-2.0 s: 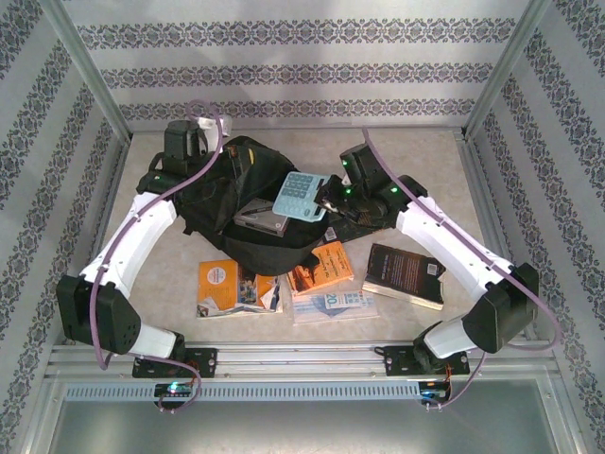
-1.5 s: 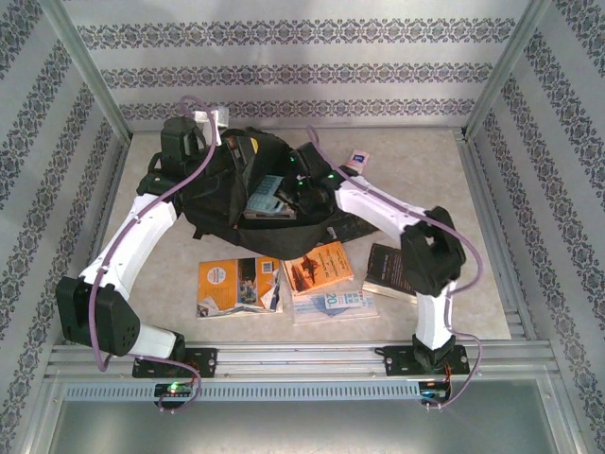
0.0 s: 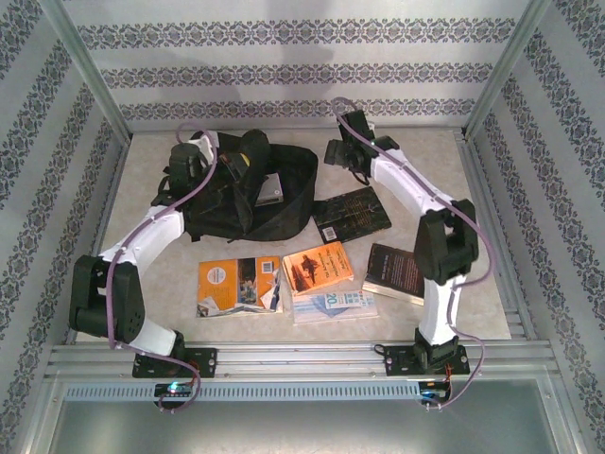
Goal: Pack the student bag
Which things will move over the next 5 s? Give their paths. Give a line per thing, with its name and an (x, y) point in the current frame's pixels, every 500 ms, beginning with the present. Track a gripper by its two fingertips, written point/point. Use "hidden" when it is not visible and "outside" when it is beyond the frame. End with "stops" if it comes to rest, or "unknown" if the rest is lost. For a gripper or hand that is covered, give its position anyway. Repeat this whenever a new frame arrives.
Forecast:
black backpack: (243, 187) (243, 187) (243, 187) (244, 189) (245, 193) (245, 192) (248, 190) (255, 200) (256, 212) (251, 209) (247, 208)
grey box: (260, 190) (260, 190) (260, 190) (260, 194) (259, 201) (261, 201) (265, 201) (267, 211) (265, 223) (259, 220) (257, 219)
pink eraser: hidden (357, 162) (357, 163) hidden hidden hidden (351, 159) (326, 179) (280, 208) (245, 216) (231, 229)
robot's left gripper: (246, 160)/(247, 160) (255, 160)/(255, 159) (255, 160)/(256, 159) (256, 160)/(256, 159) (255, 151)/(255, 151) (245, 145)/(246, 145) (237, 126)/(238, 125) (248, 163)/(249, 163) (247, 167)/(247, 166) (247, 158)/(248, 158) (246, 154)/(247, 154)
robot's right gripper: (336, 155)/(364, 163) (354, 149)/(381, 160) (348, 157)/(369, 167) (354, 163)/(367, 169) (362, 152)/(375, 156) (352, 165)/(367, 167) (348, 172)/(363, 174) (324, 193)/(339, 191) (281, 231)/(293, 228) (242, 212)/(260, 212) (236, 209)/(256, 208)

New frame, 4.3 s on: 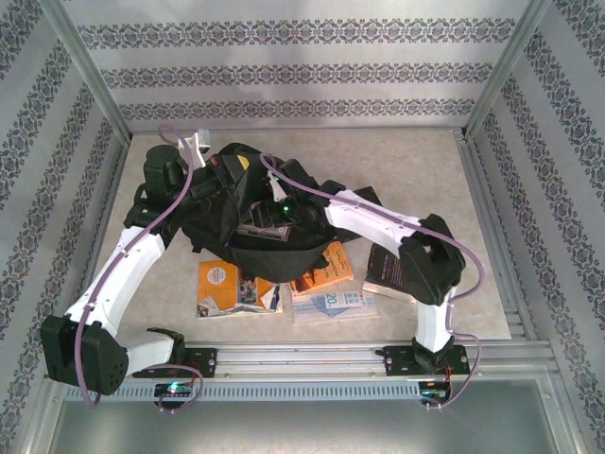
grey box: (264, 223) (253, 217) (262, 220) stops
pink eraser: (257, 210) (228, 224) (234, 234) hidden hidden hidden hidden hidden hidden hidden (234, 232)
ruler set in clear pouch: (335, 305) (335, 305) (335, 305) (335, 305) (335, 305) (334, 305) (333, 305) (327, 303) (324, 293) (332, 239) (312, 193)
robot's left gripper: (247, 162)/(247, 162) (247, 153)/(248, 152) (250, 166)/(251, 166) (257, 176)/(257, 176) (255, 174)/(256, 173) (255, 174)/(256, 174) (255, 173)/(255, 173) (255, 173)/(255, 173) (254, 173)/(255, 172) (254, 169)/(254, 168) (252, 161)/(253, 161)
robot's right gripper: (257, 220)/(271, 219) (228, 203)/(249, 204) (257, 205)/(278, 199) (326, 287)/(350, 278) (313, 329)/(317, 298) (322, 335)/(314, 308) (320, 330)/(315, 314) (317, 311)/(317, 307) (317, 301)/(317, 300) (336, 224)/(336, 224) (332, 168)/(332, 168)

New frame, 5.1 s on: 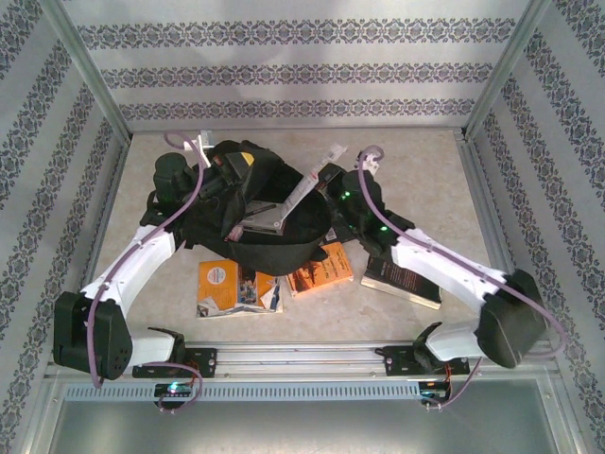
black backpack: (246, 208) (253, 198) (254, 198) (251, 198) (247, 198) (233, 194) (212, 187) stops
grey box: (262, 217) (267, 209) (258, 210) (260, 209) (261, 208) (249, 201) (229, 188) hidden hidden hidden hidden
pink eraser: (234, 232) (245, 225) hidden hidden (240, 223) hidden hidden hidden hidden hidden hidden
ruler set in clear pouch: (308, 184) (277, 190) (255, 192) (251, 192) (247, 192) hidden hidden hidden hidden hidden hidden
robot's left gripper: (252, 158)/(252, 157) (252, 144)/(253, 143) (254, 140)/(254, 139) (247, 137)/(247, 137) (230, 150)/(230, 149) (202, 133)/(202, 132) (229, 163)/(232, 160) (267, 192)/(285, 193) (300, 242)/(318, 247) (299, 249)/(316, 253) (311, 251)/(326, 251)
robot's right gripper: (325, 167)/(325, 167) (286, 183)/(286, 183) (249, 181)/(250, 184) (251, 183)/(264, 193) (283, 185)/(299, 185) (341, 210)/(360, 212) (337, 235)/(358, 236) (344, 258)/(364, 264) (340, 264)/(355, 276) (332, 256)/(344, 269) (338, 231)/(350, 244)

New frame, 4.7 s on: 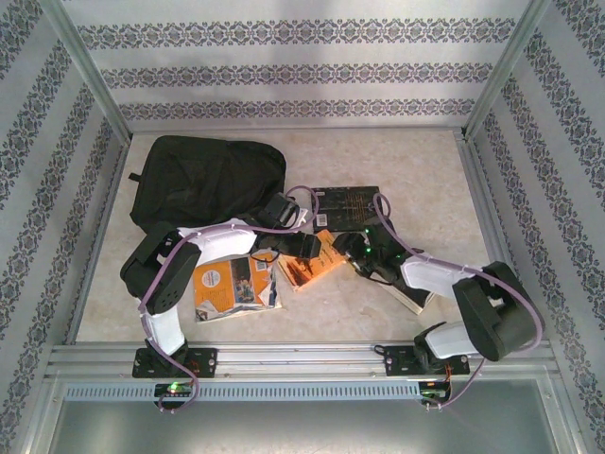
small orange paperback: (312, 260) (314, 259) (316, 258) (319, 257) (325, 257) (326, 254) (331, 229) (330, 228) (324, 227) (315, 228) (312, 230)
robot's left gripper: (302, 249)/(318, 252) (310, 250)/(325, 250) (298, 244)/(314, 245) (303, 252)/(313, 252) (310, 252)/(313, 251) (310, 252)/(319, 249) (295, 223)/(310, 218) (303, 217)/(308, 209) (294, 213)/(300, 212) (298, 219)/(304, 217) (303, 218)/(303, 216)
robot's right gripper: (334, 246)/(346, 259) (342, 228)/(356, 239) (331, 254)/(346, 262) (327, 257)/(341, 267) (329, 255)/(341, 265) (332, 254)/(335, 257) (334, 231)/(336, 232) (331, 226)/(333, 226) (334, 227)/(336, 228) (319, 229)/(320, 230) (320, 230)/(322, 231)

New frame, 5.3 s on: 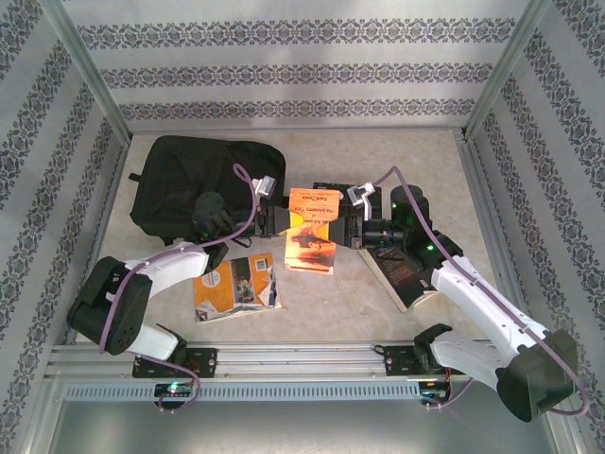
black backpack: (207, 186) (207, 186) (207, 186) (207, 186) (207, 186) (207, 186) (207, 186) (207, 186) (208, 187) (219, 196) (227, 201)
small orange paperback: (313, 231) (309, 207) (306, 193) (305, 189) (311, 192) (337, 203) (351, 220) (353, 228) (342, 221) (311, 203) (282, 197)
robot's left gripper: (304, 222)/(304, 220) (300, 208)/(300, 207) (293, 188)/(293, 186) (292, 190)/(292, 188) (292, 191)/(292, 190) (280, 176)/(293, 173) (270, 179)/(293, 186) (260, 186)/(270, 189) (260, 185)/(261, 185) (255, 191)/(255, 192) (244, 191)/(266, 194)
robot's right gripper: (320, 231)/(321, 232) (319, 223)/(330, 226) (319, 210)/(327, 217) (315, 202)/(319, 207) (314, 206)/(314, 207) (342, 219)/(345, 220) (353, 234)/(358, 236) (357, 240)/(361, 242) (349, 237)/(353, 239) (316, 203)/(319, 205) (283, 205)/(286, 208)

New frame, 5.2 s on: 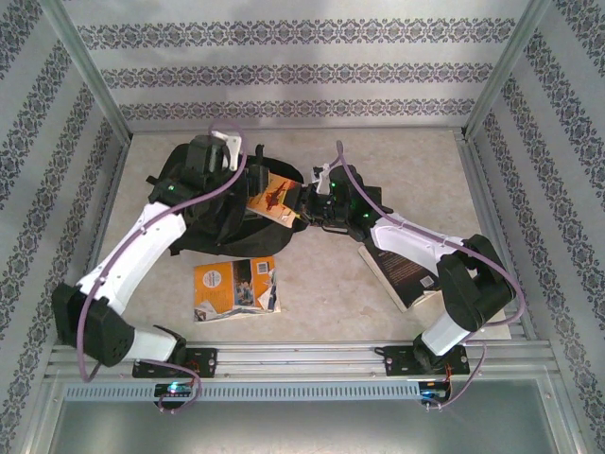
black backpack: (228, 201) (228, 201) (232, 201) (244, 202) (245, 200) (246, 200) (248, 201) (248, 204) (250, 203) stops
grey box: (246, 205) (246, 205) (251, 204) (265, 212) (264, 211) (265, 210) (267, 209) (267, 209) hidden hidden hidden
small orange paperback: (274, 199) (276, 199) (285, 202) (274, 202) (252, 193) (250, 194) (249, 195) hidden hidden hidden hidden
large orange workbook: (236, 288) (236, 288) (236, 288) (236, 288) (236, 288) (236, 288) (236, 288) (236, 288) (236, 288) (240, 286) (252, 278)
robot's left gripper: (238, 171)/(264, 175) (250, 167)/(260, 168) (261, 158)/(262, 158) (261, 149)/(263, 149) (261, 146)/(263, 146) (256, 142)/(257, 142) (259, 147)/(260, 147) (237, 172)/(259, 170) (200, 244)/(225, 234) (193, 275)/(216, 260) (200, 269)/(224, 254)
robot's right gripper: (280, 201)/(283, 204) (280, 202)/(283, 204) (293, 207)/(297, 209) (279, 199)/(282, 202) (254, 187)/(256, 190) (242, 188)/(257, 199) (273, 178)/(291, 181) (278, 240)/(294, 233) (265, 288)/(272, 282) (271, 301)/(272, 299) (305, 256)/(305, 256)

